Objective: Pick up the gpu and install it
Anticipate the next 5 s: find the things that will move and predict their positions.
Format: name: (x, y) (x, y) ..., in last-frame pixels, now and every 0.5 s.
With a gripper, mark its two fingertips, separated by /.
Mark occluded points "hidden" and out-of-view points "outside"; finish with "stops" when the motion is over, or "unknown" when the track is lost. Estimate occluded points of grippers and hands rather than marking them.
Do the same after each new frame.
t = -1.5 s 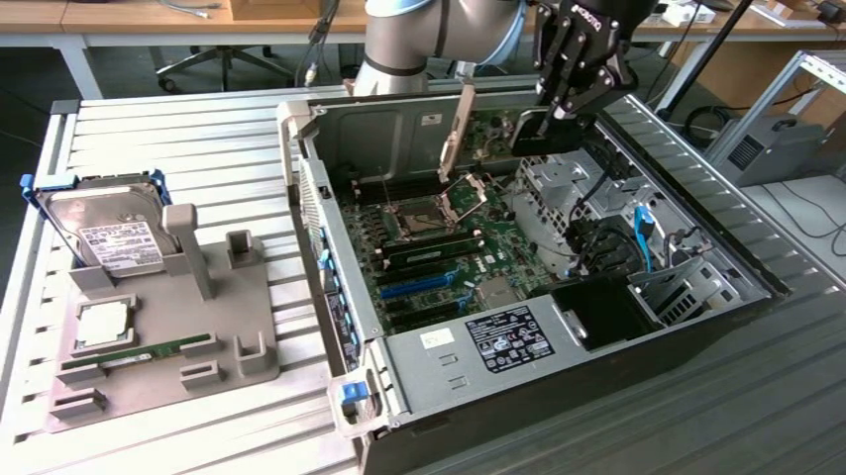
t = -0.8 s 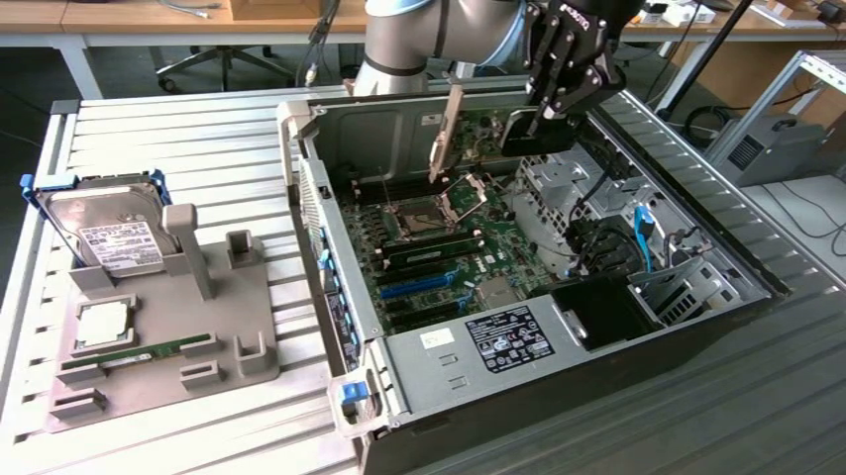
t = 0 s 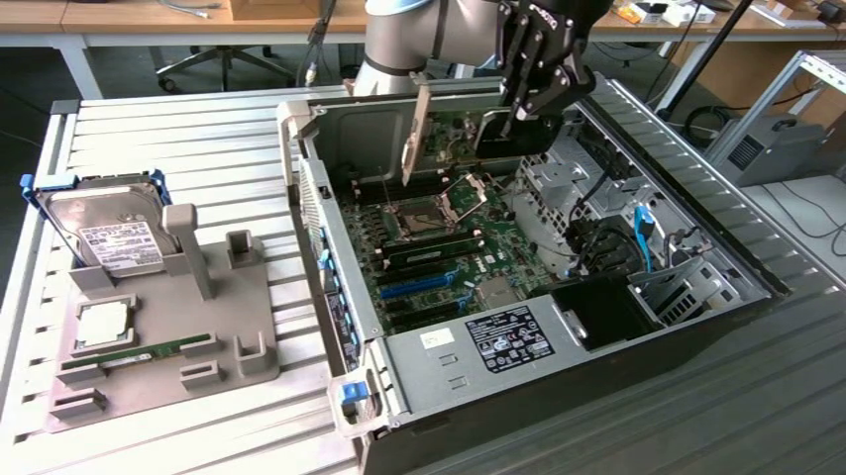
graphics card: (480, 136) (480, 136) (480, 136) (478, 137) (475, 140) (472, 146) (471, 149) (471, 149) (471, 151) stops
gripper: (504, 117)/(511, 129) (504, 117)/(511, 129) (504, 117)/(511, 129) (502, 118)/(509, 129) (499, 120)/(506, 132) (496, 128)/(503, 139) (495, 131)/(502, 143) (495, 131)/(502, 143) (495, 131)/(502, 143) (494, 134)/(501, 145) (492, 139)/(499, 151)

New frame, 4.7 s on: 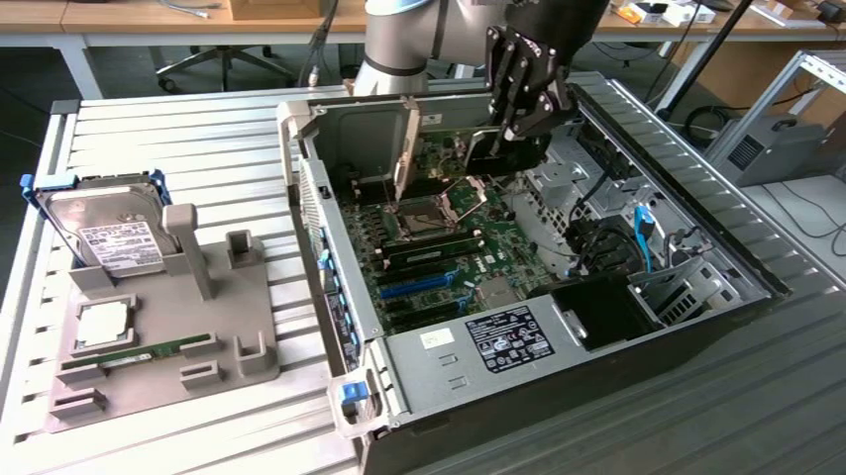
graphics card: (471, 154) (469, 159) (468, 163) (467, 167) (466, 171) (465, 175) (464, 177) (464, 180) stops
gripper: (494, 136)/(500, 148) (492, 142)/(498, 153) (489, 149)/(496, 160) (488, 153)/(494, 165) (488, 154)/(494, 165) (488, 155)/(494, 166) (487, 155)/(494, 166) (485, 161)/(491, 173) (484, 165)/(490, 177) stops

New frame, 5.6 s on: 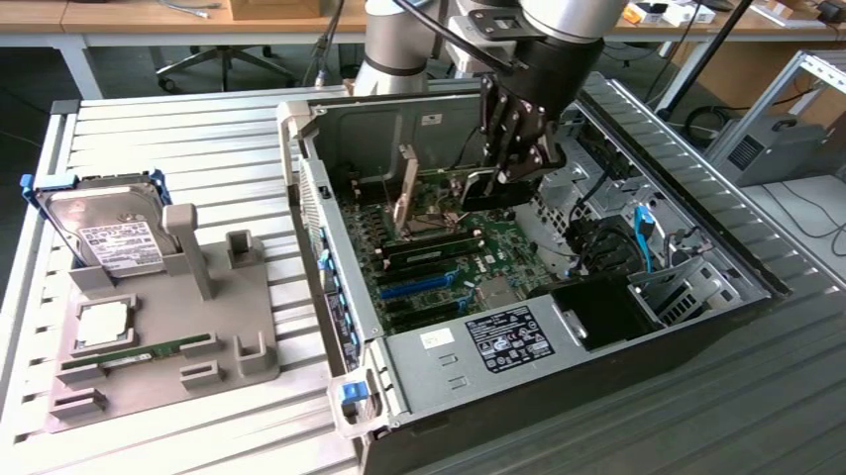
graphics card: (468, 193) (470, 195) (469, 199) (468, 204) (466, 208) (465, 210) (465, 210) (464, 211) (464, 214) stops
gripper: (489, 175)/(495, 186) (492, 179)/(498, 191) (491, 180)/(498, 192) (488, 187)/(494, 199) (486, 192)/(493, 204) (486, 192)/(492, 204) (486, 192)/(492, 204) (486, 193)/(492, 205) (485, 196)/(491, 208) stops

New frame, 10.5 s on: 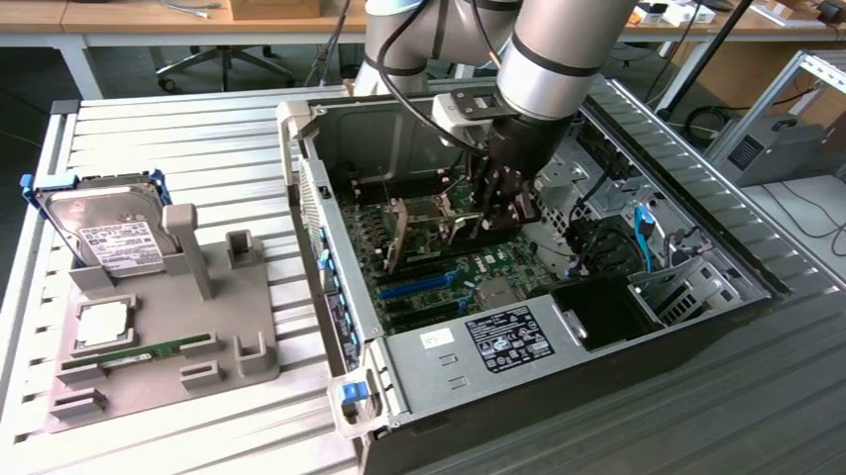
graphics card: (455, 236) (452, 237) (447, 238) (444, 239) (441, 243) (441, 246) (441, 248) (437, 250) (433, 252) stops
gripper: (475, 219)/(481, 230) (472, 219)/(477, 231) (468, 220)/(473, 232) (466, 222)/(471, 234) (464, 226)/(469, 238) (464, 228)/(469, 240) (465, 231)/(470, 243) (461, 232)/(466, 244) (456, 234)/(461, 246) stops

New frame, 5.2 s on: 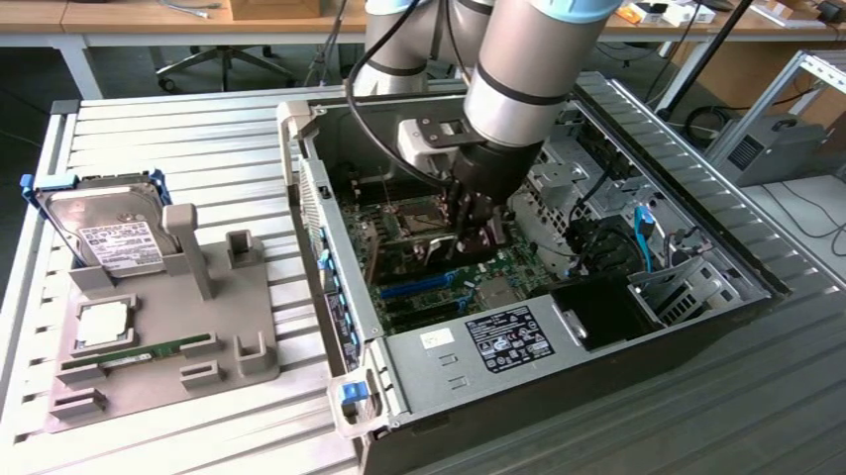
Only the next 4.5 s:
graphics card: (427, 256) (426, 257) (424, 259) (420, 261) (416, 263) (413, 264) (411, 265) stops
gripper: (451, 240)/(456, 252) (450, 241)/(455, 253) (449, 241)/(454, 253) (447, 242)/(452, 254) (443, 243)/(448, 255) (439, 246)/(444, 259) (437, 248)/(442, 260) stops

